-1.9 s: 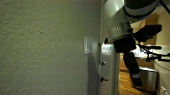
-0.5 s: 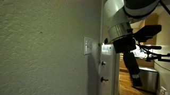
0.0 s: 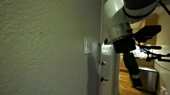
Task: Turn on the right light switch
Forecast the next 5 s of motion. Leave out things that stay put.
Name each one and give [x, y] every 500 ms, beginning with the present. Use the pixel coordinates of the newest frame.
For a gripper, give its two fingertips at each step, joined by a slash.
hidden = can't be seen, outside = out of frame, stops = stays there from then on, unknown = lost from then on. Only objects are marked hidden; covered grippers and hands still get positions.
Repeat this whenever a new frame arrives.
gripper: [134, 79]/[138, 87] [126, 76]/[128, 83] [113, 68]/[110, 72] [107, 61]/[100, 64] [108, 59]/[101, 61] [106, 57]/[99, 59] [104, 50]/[97, 50] [103, 47]/[98, 48] [100, 48]/[95, 49] [99, 48]/[94, 49] [98, 47]/[93, 48]

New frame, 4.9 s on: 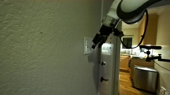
gripper: [99, 48]/[93, 48] [96, 47]/[93, 47] [95, 47]/[92, 47] [94, 47]/[92, 47] [93, 47]/[90, 47] [92, 47]/[91, 47] [92, 47]/[91, 47] [95, 43]/[95, 43] [98, 43]/[95, 43] [98, 47]/[93, 47] [96, 47]/[91, 48]

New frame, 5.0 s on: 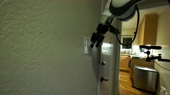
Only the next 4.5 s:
gripper: [96, 47]/[91, 48] [93, 48]/[91, 49] [92, 48]/[91, 48] [93, 49]/[90, 49] [91, 49]/[91, 49] [91, 49]/[91, 49] [92, 47]/[91, 48] [92, 47]/[91, 47] [96, 47]/[93, 47] [102, 52]/[98, 53]

